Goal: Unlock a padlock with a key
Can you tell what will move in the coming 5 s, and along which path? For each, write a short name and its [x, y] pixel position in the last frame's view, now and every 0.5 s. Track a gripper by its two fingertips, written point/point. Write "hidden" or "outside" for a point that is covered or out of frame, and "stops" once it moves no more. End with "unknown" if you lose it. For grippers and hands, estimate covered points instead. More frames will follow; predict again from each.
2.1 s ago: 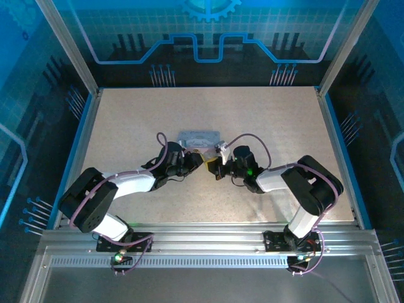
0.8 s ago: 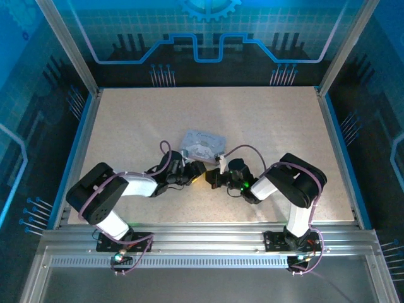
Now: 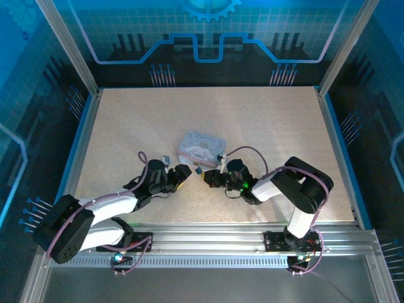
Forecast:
robot's left gripper: [184, 177]/[191, 169] [187, 174]/[192, 166] [189, 175]/[194, 168] [193, 172]/[196, 167] [195, 169]/[196, 168] [195, 169]/[196, 167] [195, 168]/[196, 166] [196, 169]/[197, 167] stops
robot's right gripper: [203, 174]/[203, 174] [200, 175]/[200, 175] [199, 175]/[200, 175] [199, 175]/[199, 175] [199, 174]/[200, 175] [199, 171]/[203, 174] [206, 168]/[213, 169] [210, 166]/[223, 156] [209, 174]/[219, 156] [201, 186]/[206, 171] [199, 181]/[203, 172]

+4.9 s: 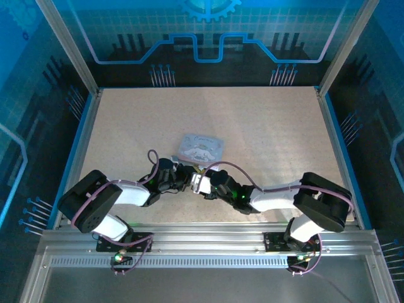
robot's left gripper: [198, 171]/[198, 169] [198, 172]/[199, 170] [198, 172]/[199, 170] [198, 171]/[199, 170] [198, 171]/[199, 170] [198, 170]/[199, 169] [199, 170]/[200, 169] [200, 171]/[201, 169] [199, 172]/[201, 167] [195, 172]/[199, 165] [183, 172]/[190, 163]

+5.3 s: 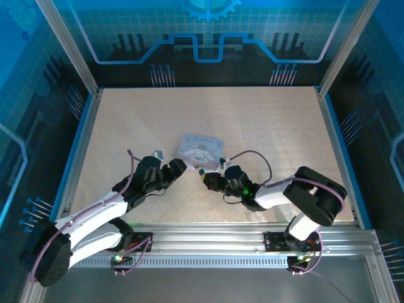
small silver key: [203, 177] [203, 177] [204, 179] [196, 181] stops
robot's left gripper: [175, 171]/[184, 163] [169, 173]/[180, 164] [163, 174]/[175, 165] [157, 166]/[171, 156] [165, 149]/[179, 142] [173, 150]/[184, 145] [173, 156]/[184, 152] [171, 163]/[182, 158] stops
robot's right gripper: [204, 176]/[204, 176] [204, 178]/[204, 178] [205, 180]/[207, 181] [210, 178]/[214, 180] [209, 172]/[218, 174] [205, 167]/[216, 170] [206, 162]/[217, 165] [206, 158]/[217, 160] [208, 165]/[217, 166] [204, 169]/[211, 169] [201, 169]/[205, 169]

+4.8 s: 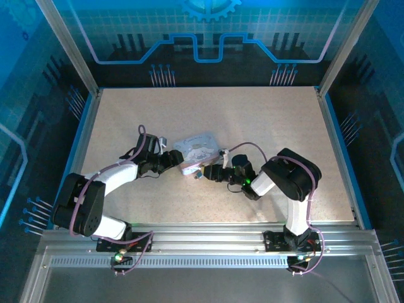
small blue padlock: [199, 174] [199, 174] [200, 174] [201, 172] [203, 170] [207, 169] [211, 171] [218, 180] [226, 192] [227, 197] [226, 199]
small silver key: [196, 177] [196, 177] [196, 177] [198, 177] [201, 174] [203, 173] [207, 175] [215, 185] [224, 198] [226, 203] [227, 205]
robot's left gripper: [171, 163]/[182, 158] [171, 163]/[182, 158] [171, 163]/[182, 158] [171, 163]/[182, 158] [171, 163]/[182, 158] [170, 165]/[181, 160] [164, 161]/[179, 155] [148, 158]/[166, 153] [144, 160]/[163, 155] stops
robot's right gripper: [202, 168]/[207, 168] [202, 170]/[204, 170] [203, 169]/[204, 169] [205, 170]/[205, 170] [209, 167]/[209, 167] [211, 165]/[211, 165] [214, 167]/[215, 167] [221, 176]/[221, 176] [229, 189]/[230, 189] [228, 193]/[229, 193] [226, 194]/[229, 193]

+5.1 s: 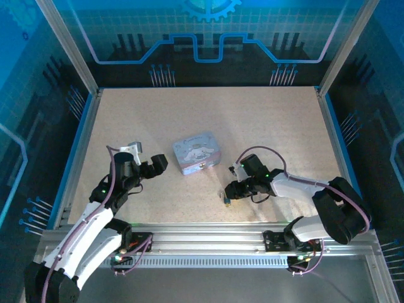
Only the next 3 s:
robot's left gripper: [143, 161]/[162, 156] [143, 161]/[162, 156] [136, 154]/[156, 148] [121, 146]/[145, 143] [123, 148]/[145, 145] [125, 143]/[147, 141] [130, 141]/[151, 140]
robot's right gripper: [226, 194]/[230, 193] [228, 182]/[236, 180] [240, 165]/[257, 163] [257, 148]/[277, 150] [261, 138]/[282, 137] stops

